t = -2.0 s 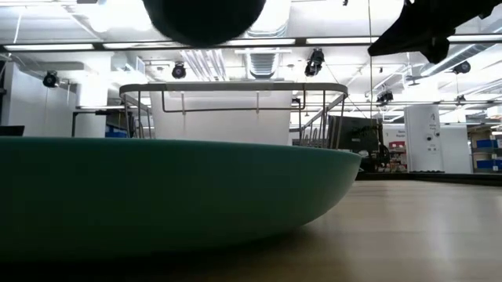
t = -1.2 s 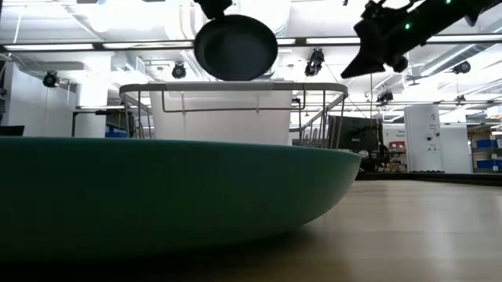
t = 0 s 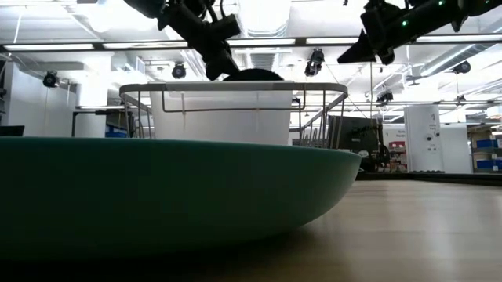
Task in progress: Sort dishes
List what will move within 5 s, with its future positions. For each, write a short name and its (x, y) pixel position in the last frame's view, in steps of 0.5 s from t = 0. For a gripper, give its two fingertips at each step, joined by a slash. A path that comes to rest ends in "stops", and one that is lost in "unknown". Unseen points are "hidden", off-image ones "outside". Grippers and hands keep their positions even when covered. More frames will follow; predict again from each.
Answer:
black frying pan: (252, 104) (248, 108) (251, 103) (250, 98) (247, 104) (246, 103) (244, 102) (243, 105) (241, 107) (244, 115) hidden
robot's left gripper: (242, 76)/(242, 76) (241, 76)/(241, 76) (240, 72)/(240, 72) (240, 65)/(240, 66) (237, 74)/(237, 74) (236, 72)/(236, 72) (234, 71)/(234, 71) (233, 75)/(233, 75) (231, 75)/(231, 75) (234, 83)/(234, 83) (234, 86)/(234, 86)
robot's right gripper: (338, 61)/(338, 61) (339, 67)/(339, 67) (339, 68)/(339, 68) (340, 70)/(340, 70) (345, 77)/(345, 77) stops

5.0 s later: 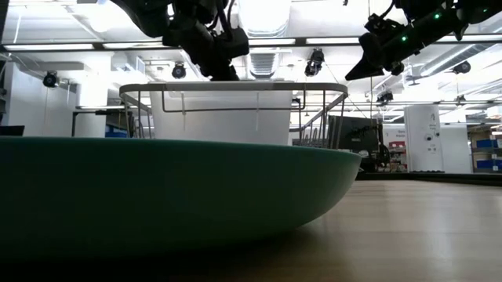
robot's left gripper: (234, 86)/(234, 86) (232, 90)/(232, 90) (228, 92)/(229, 92) (227, 91)/(230, 96) (223, 88)/(229, 98) (224, 81)/(229, 93) (229, 72)/(233, 83) (230, 77)/(235, 87) (240, 76)/(244, 85) (244, 88)/(246, 98) (245, 79)/(247, 85)

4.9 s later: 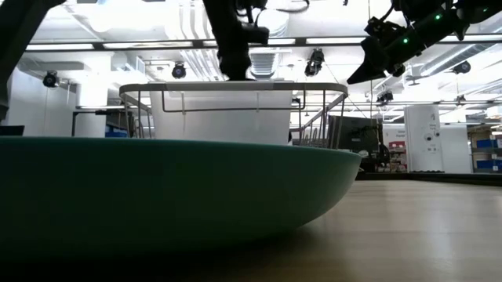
robot's left gripper: (243, 83)/(244, 91) (239, 78)/(240, 85) (234, 72)/(236, 78) (234, 74)/(235, 79) (231, 91)/(229, 82) (212, 129)/(214, 122) (211, 146)/(213, 139) (211, 155)/(213, 148) (214, 149)/(218, 144) (203, 150)/(207, 145) (196, 151)/(200, 145)

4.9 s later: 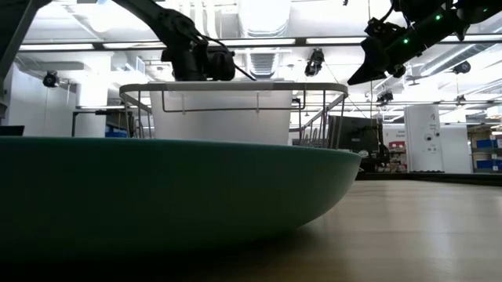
robot's left gripper: (201, 151)/(205, 145) (204, 156)/(208, 149) (208, 149)/(212, 144) (208, 148)/(211, 144) (208, 152)/(210, 149) (211, 152)/(212, 150) (219, 151)/(221, 150) (219, 151)/(221, 150) (216, 131)/(218, 130) (199, 144)/(199, 141) (199, 157)/(199, 155)
robot's right gripper: (349, 84)/(349, 84) (349, 84)/(349, 84) (349, 84)/(349, 84) (349, 84)/(349, 84) (327, 67)/(327, 67) (294, 92)/(294, 92) (284, 114)/(284, 114) (278, 120)/(279, 123) (275, 132)/(273, 134) (274, 138)/(275, 141) (273, 144)/(276, 149)

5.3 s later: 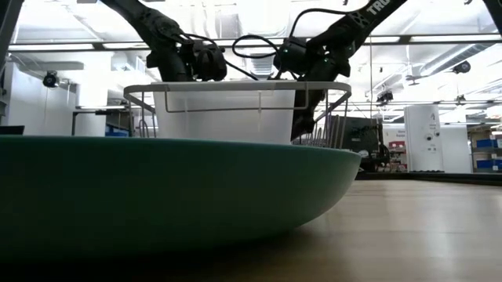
wire dish rack with white caddy: (238, 133) (238, 133) (238, 133) (238, 133) (239, 133) (244, 133) (249, 132) stops
robot's left gripper: (200, 158)/(200, 155) (202, 157)/(203, 154) (204, 157)/(206, 155) (211, 154)/(213, 152) (211, 149)/(212, 146) (211, 164)/(211, 160) (212, 164)/(212, 160) (212, 165)/(213, 161) (215, 165)/(216, 163) (222, 156)/(224, 153) (215, 155)/(216, 152)
robot's right gripper: (271, 142)/(276, 148) (271, 154)/(278, 160) (271, 149)/(276, 156) (272, 151)/(275, 155) (277, 140)/(277, 141) (283, 135)/(286, 140) (289, 133)/(294, 141) (293, 141)/(297, 147) (290, 139)/(293, 145) (286, 122)/(287, 128) (293, 124)/(293, 126)

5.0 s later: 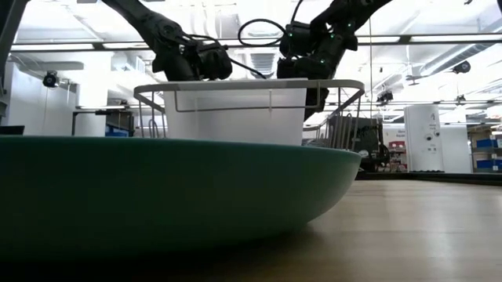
robot's left gripper: (215, 155)/(216, 152) (212, 137)/(212, 133) (224, 128)/(225, 122) (224, 139)/(227, 135) (223, 140)/(229, 134) (225, 144)/(232, 138) (229, 146)/(236, 139) (230, 157)/(238, 150) (231, 161)/(238, 154) (231, 161)/(239, 155) (233, 164)/(241, 157)
robot's right gripper: (293, 124)/(293, 126) (299, 109)/(299, 111) (314, 107)/(315, 109) (309, 120)/(309, 121) (309, 121)/(309, 121) (309, 121)/(309, 121) (309, 121)/(309, 121) (306, 119)/(306, 119) (293, 104)/(293, 106) (295, 128)/(293, 131) (296, 136)/(298, 141)

